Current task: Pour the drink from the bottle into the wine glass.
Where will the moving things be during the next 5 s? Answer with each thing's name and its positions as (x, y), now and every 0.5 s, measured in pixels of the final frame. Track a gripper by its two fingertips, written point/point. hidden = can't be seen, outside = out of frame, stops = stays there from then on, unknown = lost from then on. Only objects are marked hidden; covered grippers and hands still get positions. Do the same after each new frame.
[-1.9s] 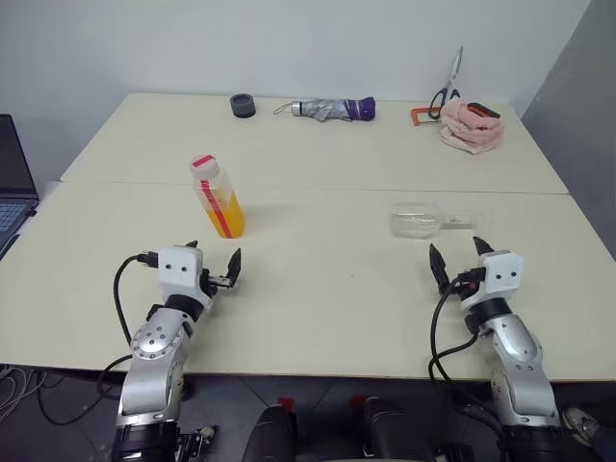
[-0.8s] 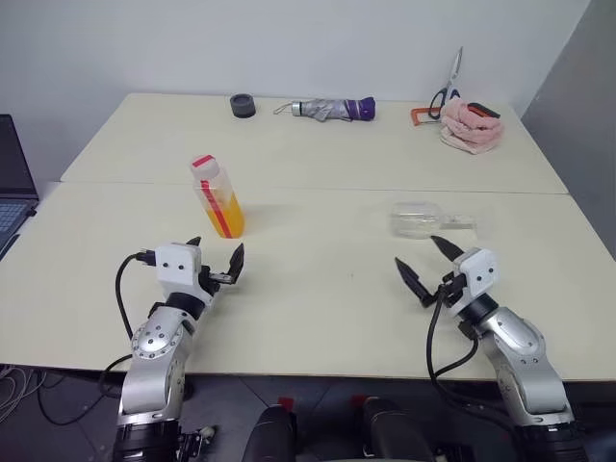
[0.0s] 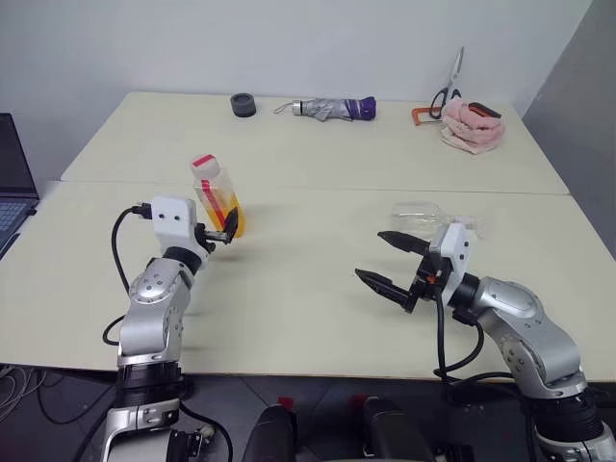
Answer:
clear bottle of orange drink: (218, 201) (218, 201) (218, 201) (219, 201) (220, 200) (220, 200) (224, 200) (265, 205) (325, 224) (343, 238) (357, 248)
bottle cap with red stripe: (204, 167) (204, 167) (204, 167) (206, 166) (208, 166) (209, 166) (213, 166) (255, 170) (325, 193) (345, 207) (361, 218)
left gripper: (192, 203)/(237, 207) (192, 184)/(239, 187) (195, 178)/(242, 181) (199, 176)/(239, 179) (204, 177)/(233, 179) (205, 177)/(232, 179) (210, 176)/(237, 179) (252, 181)/(279, 187) (325, 198)/(342, 216) (346, 213)/(358, 234) (364, 224)/(372, 249)
right gripper: (354, 269)/(377, 234) (350, 267)/(372, 230) (349, 261)/(370, 225) (349, 260)/(370, 224) (349, 260)/(370, 223) (349, 259)/(371, 223) (348, 258)/(370, 221) (363, 259)/(386, 222) (382, 265)/(413, 230) (361, 245)/(392, 211) (345, 227)/(376, 194)

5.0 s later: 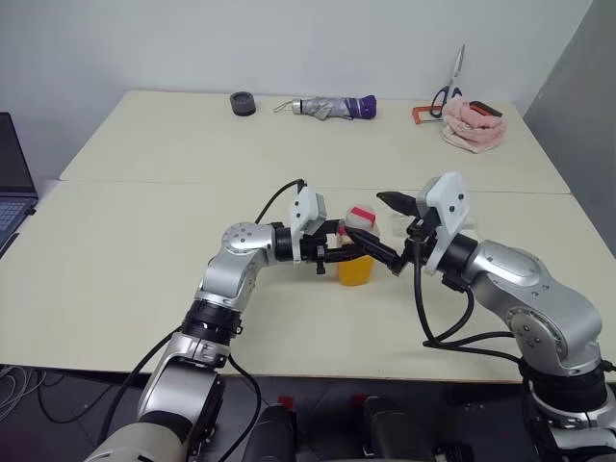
bottle cap with red stripe: (361, 218) (362, 219) (365, 222) (367, 218) (367, 213) (367, 211) (367, 214) (371, 213) stops
right gripper: (345, 227)/(376, 194) (347, 222)/(363, 203) (355, 228)/(362, 205) (361, 235)/(375, 201) (350, 220)/(383, 190) (348, 213)/(372, 192) (357, 222)/(372, 190) (357, 216)/(388, 183) (353, 199)/(396, 178) (351, 198)/(379, 186) (352, 202)/(377, 191)

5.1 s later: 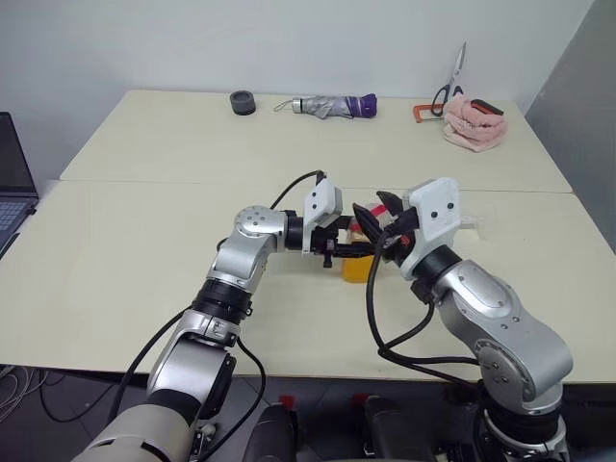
right gripper: (352, 203)/(376, 192) (340, 218)/(382, 196) (344, 206)/(387, 187) (349, 203)/(376, 189) (350, 221)/(361, 197) (350, 236)/(377, 193) (351, 220)/(387, 179) (358, 218)/(395, 180) (363, 221)/(399, 183) (366, 223)/(402, 186) (369, 225)/(404, 188)

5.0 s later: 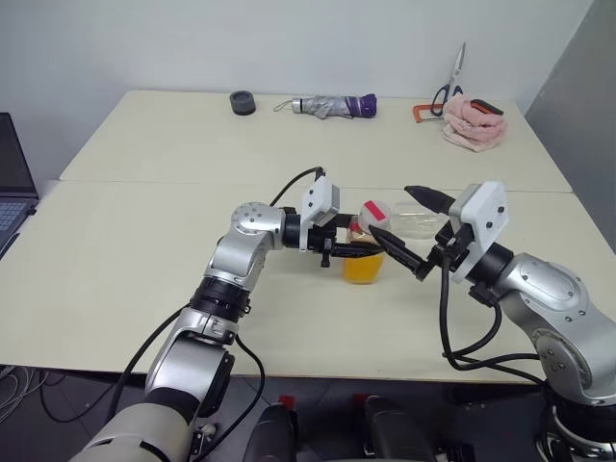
right gripper: (369, 225)/(404, 188) (382, 218)/(420, 182) (384, 218)/(423, 181) (384, 224)/(420, 187) (386, 231)/(420, 193) (388, 237)/(421, 198) (383, 236)/(415, 195) (358, 227)/(387, 190) (349, 221)/(372, 194) (352, 209)/(368, 191) (356, 210)/(372, 187)

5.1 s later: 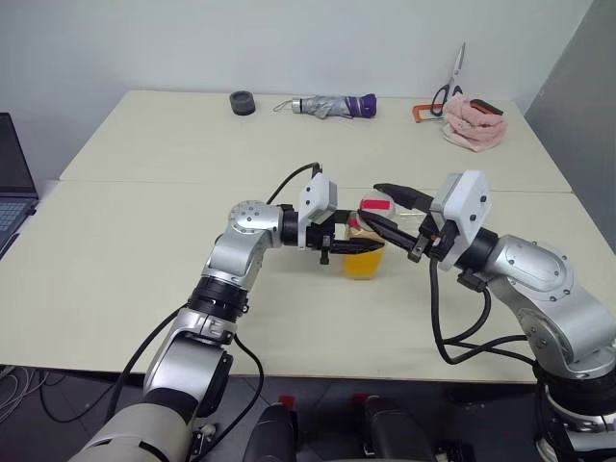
clear bottle of orange drink: (365, 241) (363, 240) (360, 239) (314, 215) (224, 183) (209, 181) (206, 181) (204, 182) (210, 182) (201, 184) (202, 184)
bottle cap with red stripe: (376, 207) (428, 241) (487, 287) (487, 290) hidden hidden hidden hidden hidden hidden (482, 291)
left gripper: (374, 218)/(385, 244) (372, 216)/(382, 242) (369, 215)/(378, 240) (314, 192)/(331, 211) (213, 160)/(239, 167) (194, 161)/(229, 166) (186, 169)/(231, 176) (180, 190)/(221, 196) (206, 224)/(246, 238) (290, 220)/(312, 255) (323, 235)/(335, 278)
right gripper: (357, 211)/(373, 186) (409, 238)/(429, 222) (470, 278)/(493, 272) (424, 270)/(460, 253) (318, 242)/(343, 203) (292, 239)/(317, 203) (293, 243)/(318, 207) (303, 255)/(326, 218) (356, 259)/(384, 218) (433, 254)/(453, 215) (454, 237)/(468, 193)

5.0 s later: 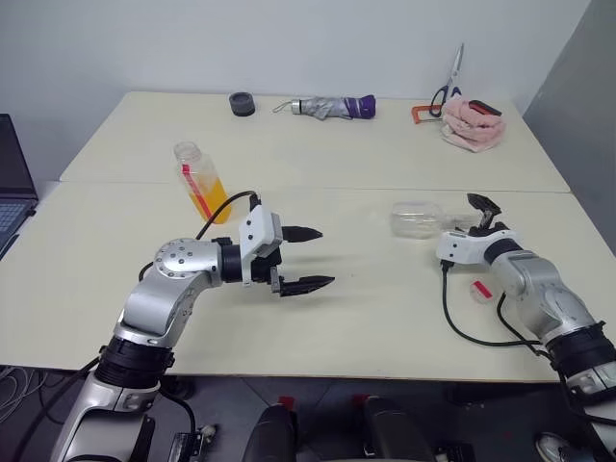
clear wine glass: (435, 220) (432, 217) (406, 202) (335, 173) (337, 193) (334, 196) (327, 201) (321, 203) (322, 202) stops
left gripper: (323, 235)/(335, 278) (315, 236)/(329, 278) (295, 222)/(315, 259) (250, 195)/(277, 228) (247, 194)/(274, 228) (245, 187)/(272, 223) (245, 185)/(272, 223) (249, 185)/(275, 223) stops
right gripper: (454, 237)/(468, 193) (449, 227)/(457, 199) (419, 211)/(423, 200) (330, 200)/(338, 197) (328, 214)/(337, 211) (324, 217)/(334, 214) (314, 229)/(330, 220) (305, 241)/(330, 222) (305, 241)/(331, 222) (308, 239)/(334, 221) (312, 238)/(339, 219)

